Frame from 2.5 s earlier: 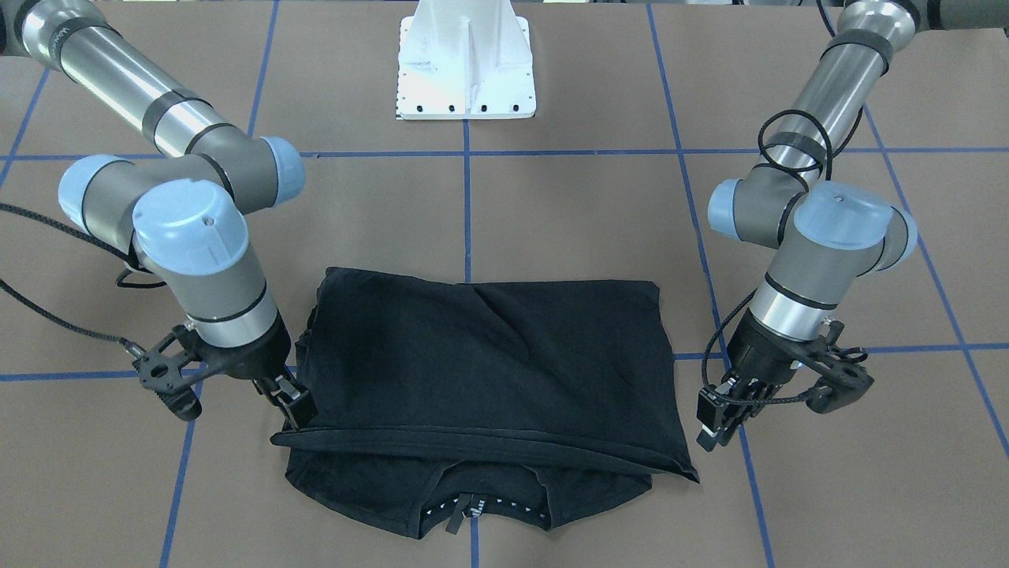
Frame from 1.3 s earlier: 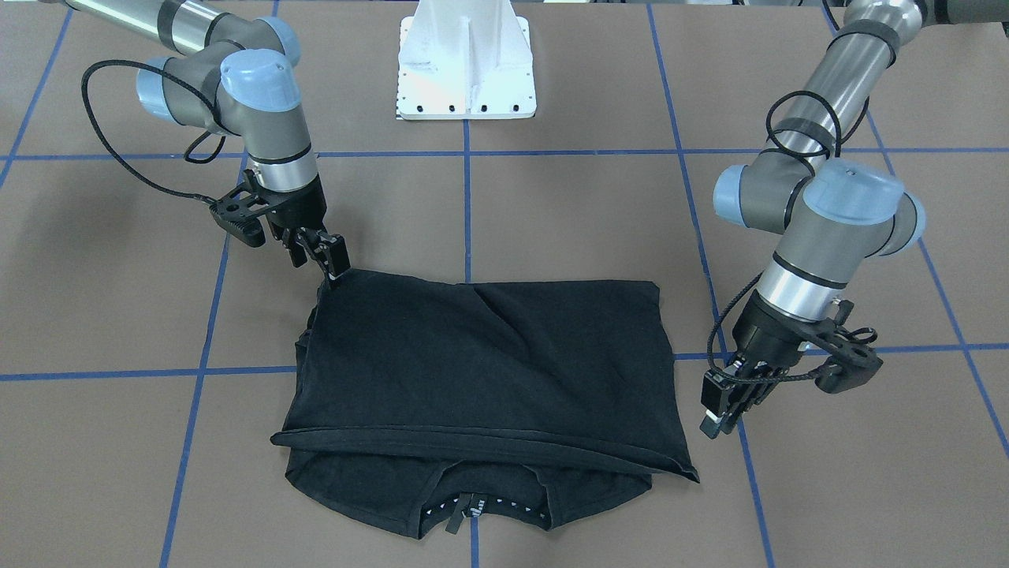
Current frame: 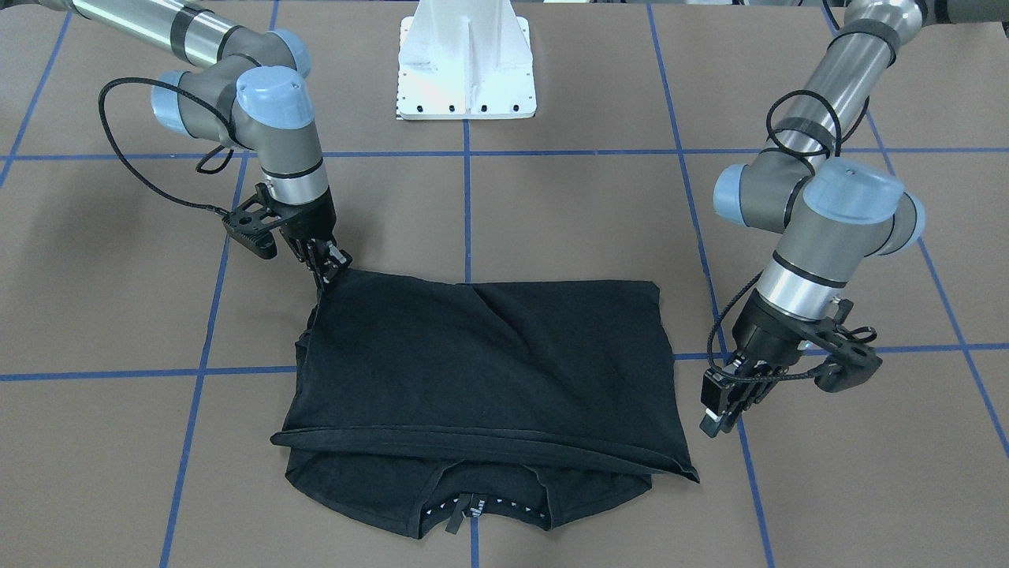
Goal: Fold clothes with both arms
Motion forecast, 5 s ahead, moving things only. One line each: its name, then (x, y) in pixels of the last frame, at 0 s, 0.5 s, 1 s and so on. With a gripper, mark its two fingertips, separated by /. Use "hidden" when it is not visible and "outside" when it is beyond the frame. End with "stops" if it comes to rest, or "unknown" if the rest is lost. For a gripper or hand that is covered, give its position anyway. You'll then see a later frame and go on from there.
black T-shirt: (481, 394) (454, 364) (427, 334) (408, 303) (399, 273) (389, 242) (386, 234) stops
robot's left gripper: (719, 429)/(706, 434) (718, 428)/(704, 433) (703, 413)/(690, 416) (678, 377)/(665, 378) (653, 340)/(640, 340) (616, 291)/(602, 291) (575, 244)/(557, 248) (571, 223)/(554, 228) (571, 224)/(554, 230) (569, 229)/(554, 234) (565, 236)/(565, 236)
robot's right gripper: (331, 291)/(325, 287) (323, 272)/(323, 272) (296, 208)/(296, 208) (314, 122)/(314, 122) (330, 72)/(329, 72) (337, 92)/(317, 80) (337, 144)/(304, 121) (333, 167)/(301, 141) stops

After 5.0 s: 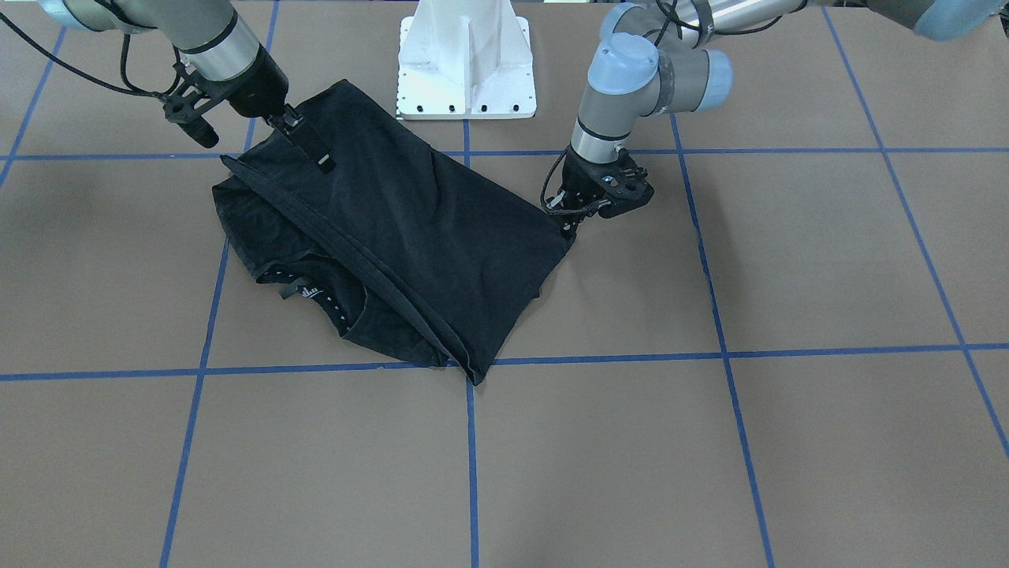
black T-shirt: (386, 234) (412, 256) (431, 307) (442, 338) (446, 345) stops
robot's left gripper: (565, 236)/(565, 236) (592, 274)/(592, 274) (590, 400)/(590, 400) (563, 487)/(563, 487) (605, 463)/(565, 463) (660, 397)/(611, 391) (695, 355)/(651, 348) stops
robot's right gripper: (331, 170)/(300, 144) (330, 171)/(299, 145) (331, 171)/(300, 145) (332, 172)/(301, 146) (357, 187)/(325, 164) (400, 174)/(353, 163) (404, 167)/(361, 169) (404, 179)/(377, 183) (407, 181)/(382, 185) (397, 183)/(393, 183) (399, 181)/(399, 181)

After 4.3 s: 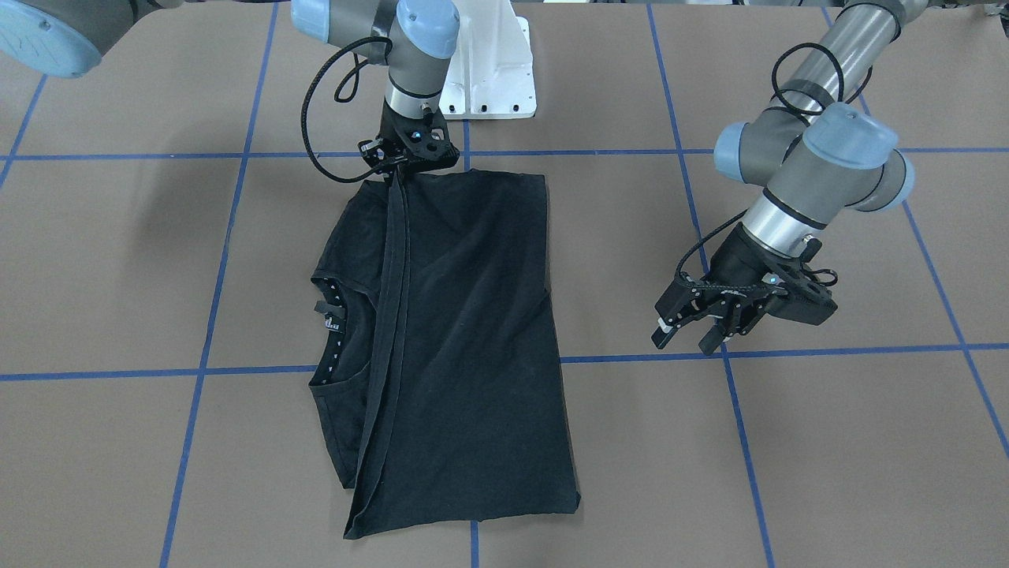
robot's right gripper: (404, 181)/(386, 184) (396, 182)/(396, 182) (401, 180)/(399, 180) (410, 177)/(388, 180) (398, 179)/(395, 180) (385, 180)/(385, 180) (362, 165)/(362, 165) (365, 165)/(352, 166) (385, 168)/(352, 161) (385, 189)/(362, 172) (381, 193)/(357, 173)

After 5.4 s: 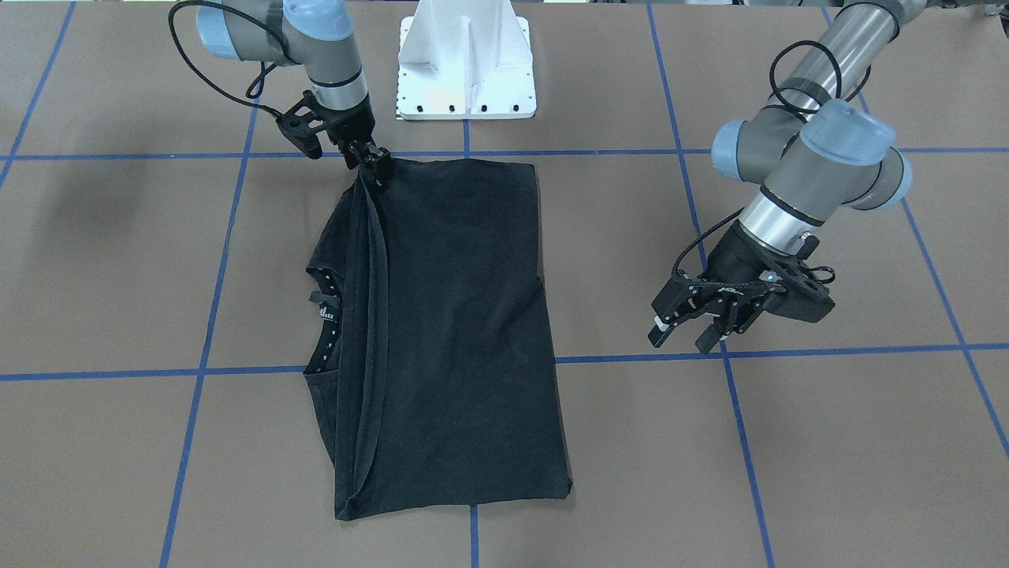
robot's left gripper: (697, 351)/(653, 344) (697, 351)/(654, 344) (698, 351)/(654, 343) (698, 350)/(654, 343) (665, 298)/(628, 292) (580, 207)/(552, 205) (540, 160)/(516, 162) (528, 153)/(506, 157) (525, 156)/(505, 159) stops
robot's right gripper: (382, 191)/(356, 169) (382, 191)/(358, 171) (378, 188)/(368, 179) (375, 180)/(375, 180) (370, 174)/(369, 173) (360, 168)/(359, 167) stops

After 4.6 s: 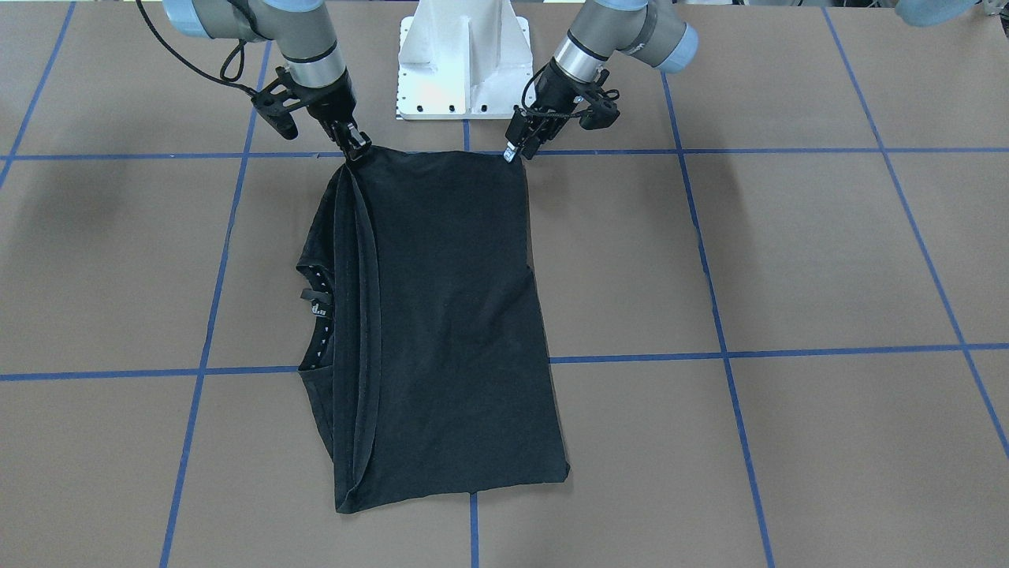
black T-shirt: (432, 330) (431, 329) (431, 329) (429, 321) (424, 290) (427, 283) (429, 276) (430, 278) (428, 299) (426, 320) (426, 323)
robot's left gripper: (523, 158)/(505, 161) (522, 163)/(508, 165) (514, 166)/(514, 166) (507, 146)/(506, 146) (508, 109)/(507, 109) (499, 66)/(499, 66) (502, 81)/(502, 81) (507, 142)/(506, 142) (521, 225)/(521, 225) (549, 338)/(537, 342) (606, 387)/(565, 401)
robot's right gripper: (358, 168)/(357, 167) (358, 167)/(357, 166) (358, 167)/(357, 166) (357, 163)/(356, 162) (353, 125)/(352, 124) (359, 95)/(358, 94) (347, 125)/(346, 124) (332, 194)/(331, 193) (328, 259)/(327, 258) (334, 375)/(330, 367) (335, 447)/(309, 398)

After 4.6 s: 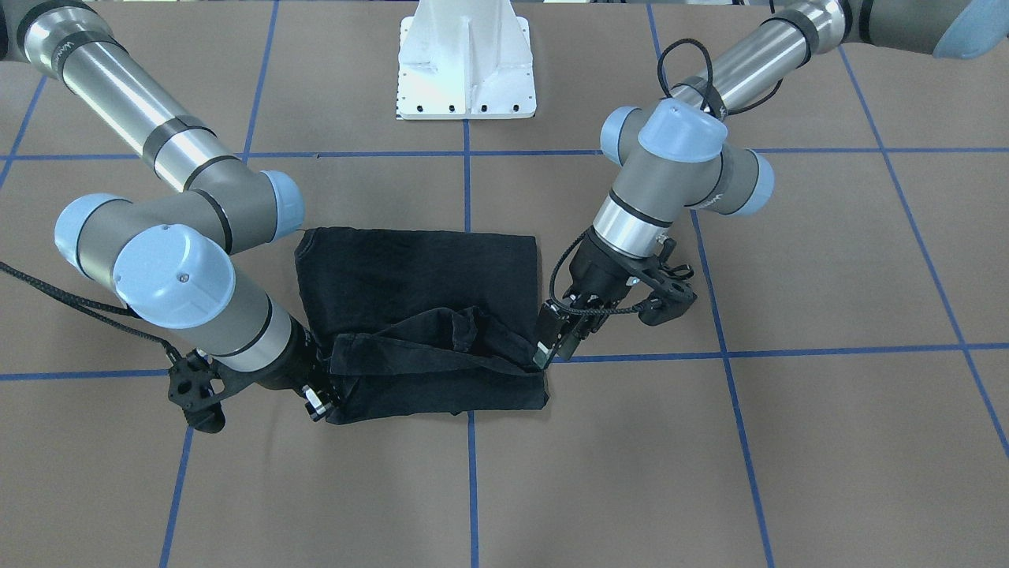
robot's left gripper: (558, 355)/(539, 362) (608, 383)/(567, 397) (673, 333)/(625, 326) (777, 312)/(724, 297) (809, 294)/(756, 277) (813, 292)/(760, 276) (815, 291)/(763, 276) (824, 291)/(769, 274) (893, 281)/(827, 258) outside/(940, 242) outside
robot's right gripper: (337, 395)/(329, 382) (332, 444)/(303, 392) (373, 329)/(337, 294) (433, 257)/(417, 248) (455, 310)/(455, 310) (461, 397)/(461, 397) (467, 438)/(467, 438) (386, 389)/(386, 389) (178, 304)/(178, 304) outside outside

